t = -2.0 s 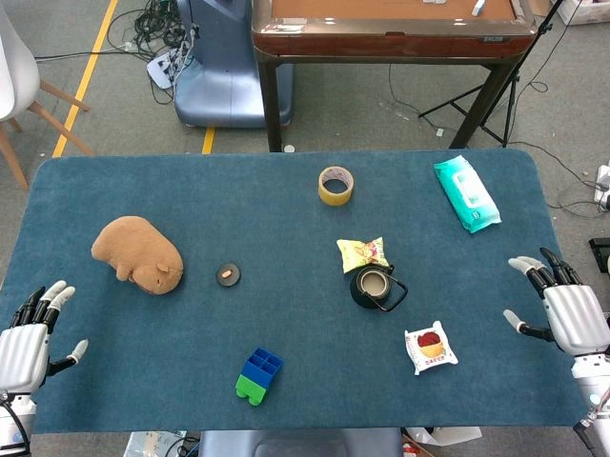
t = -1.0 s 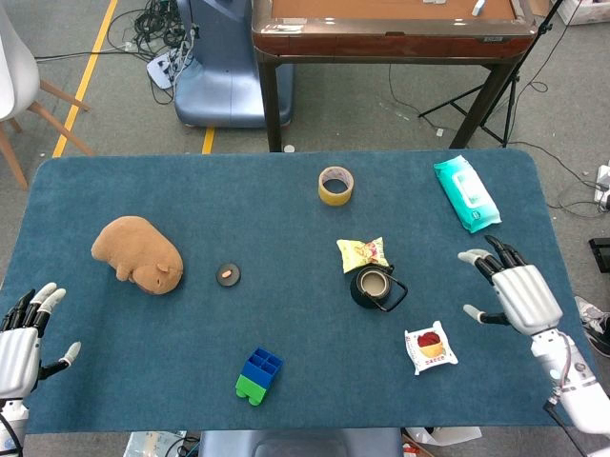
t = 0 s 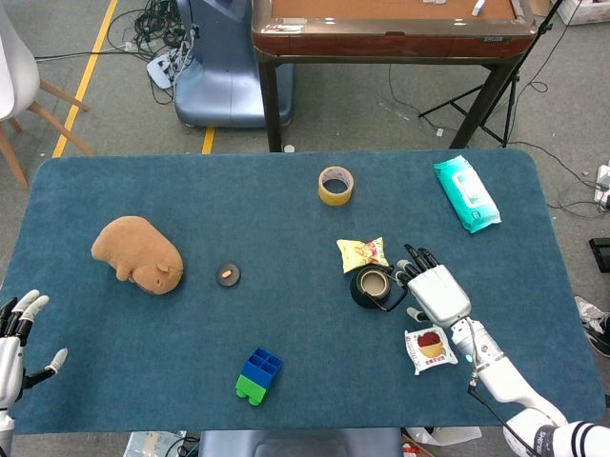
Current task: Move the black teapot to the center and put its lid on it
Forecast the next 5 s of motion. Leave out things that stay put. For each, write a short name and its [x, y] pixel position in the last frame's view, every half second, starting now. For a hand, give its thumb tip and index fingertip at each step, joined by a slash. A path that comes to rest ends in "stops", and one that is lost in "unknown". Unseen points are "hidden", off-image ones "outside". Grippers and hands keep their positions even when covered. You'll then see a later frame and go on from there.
black teapot: [374, 288] [373, 287] [371, 286] [366, 287] [341, 297] [307, 285] [293, 273] [281, 264] [275, 255] stops
left robot hand: [65, 350]/[48, 297] [62, 351]/[44, 299] [60, 352]/[40, 300] [59, 352]/[40, 300] [58, 352]/[37, 301] [56, 354]/[35, 302] [58, 355]/[38, 302] [54, 357]/[34, 304] [52, 358]/[32, 306] [51, 361]/[30, 308] [47, 362]/[24, 311]
right robot hand: [409, 310]/[399, 283] [395, 307]/[386, 282] [387, 299]/[379, 282] [378, 295]/[371, 279] [354, 279]/[346, 271] [314, 268]/[308, 260] [290, 258]/[286, 249] [279, 249]/[274, 240] [273, 242]/[268, 230] [266, 236]/[260, 209] [265, 231]/[257, 192]

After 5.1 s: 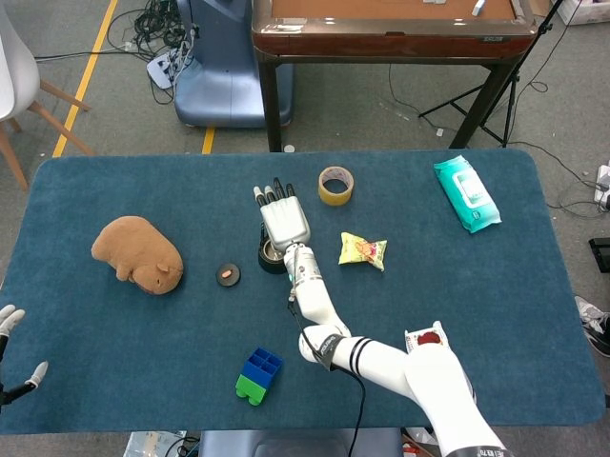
left robot hand: [46, 363]/[23, 311] [55, 344]/[37, 291] [87, 309]/[82, 258] [138, 280]/[146, 237] [177, 276]/[191, 238] [202, 282]/[216, 247] [213, 287]/[226, 254] [218, 289]/[231, 257] [222, 290]/[234, 260] stops
right robot hand: [265, 229]/[256, 189] [298, 232]/[285, 181] [386, 253]/[378, 189] [470, 278]/[483, 217] [484, 283]/[501, 223] [491, 283]/[511, 224] [497, 286]/[519, 227] [501, 288]/[524, 229] [505, 290]/[530, 231] [511, 292]/[537, 233] [514, 292]/[541, 234]

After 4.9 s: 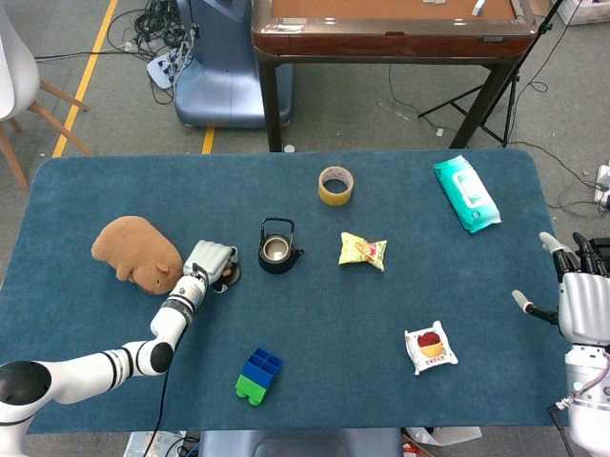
round black teapot lid: [229, 274] [225, 271] [229, 263] [250, 253] [270, 251] [276, 248] stops
left robot hand: [225, 288]/[234, 262] [222, 284]/[231, 258] [227, 278]/[237, 250] [247, 269]/[259, 239] [266, 266]/[278, 236] [270, 263]/[282, 234] [270, 263]/[281, 234] [271, 262]/[282, 234] [271, 262]/[284, 232] [266, 265]/[279, 237] [266, 261]/[277, 233]
right robot hand: [514, 292]/[541, 234] [512, 291]/[538, 234] [509, 291]/[535, 234] [508, 292]/[533, 235] [513, 294]/[539, 237] [519, 296]/[546, 239] [523, 297]/[553, 240] stops

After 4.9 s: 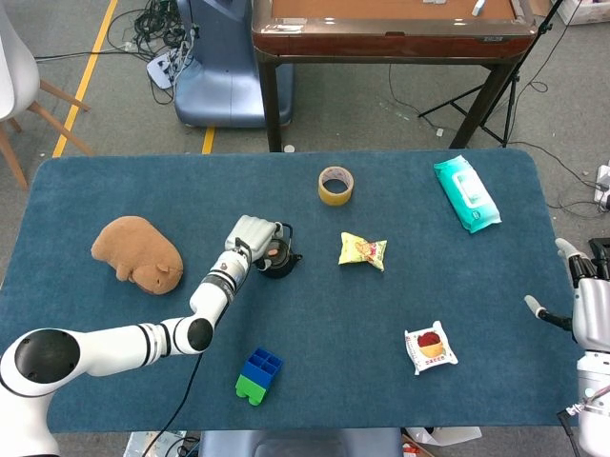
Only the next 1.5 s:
left robot hand: [269, 263]/[280, 234] [253, 256]/[263, 226] [183, 250]/[188, 216] [120, 284]/[115, 245]
right robot hand: [526, 297]/[557, 240] [528, 295]/[559, 239] [519, 304]/[539, 246] [512, 314]/[527, 254]

